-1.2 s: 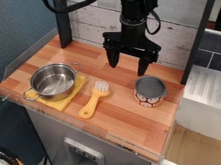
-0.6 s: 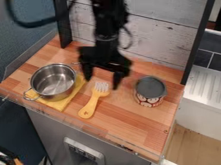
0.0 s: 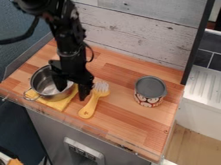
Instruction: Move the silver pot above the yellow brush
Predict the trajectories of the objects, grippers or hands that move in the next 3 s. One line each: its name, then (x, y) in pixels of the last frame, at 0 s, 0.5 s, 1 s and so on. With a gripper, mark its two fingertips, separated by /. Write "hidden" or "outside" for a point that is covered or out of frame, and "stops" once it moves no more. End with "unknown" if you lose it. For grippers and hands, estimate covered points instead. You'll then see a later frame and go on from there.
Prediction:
silver pot: (53, 82) (54, 82) (53, 82) (71, 71) (99, 62) (114, 65) (120, 67)
black robot gripper: (61, 91)/(82, 101) (64, 92)/(78, 101) (64, 87)/(71, 92) (81, 71)/(85, 74) (109, 60)/(114, 64) (124, 66)/(130, 70) (128, 64)/(142, 71)

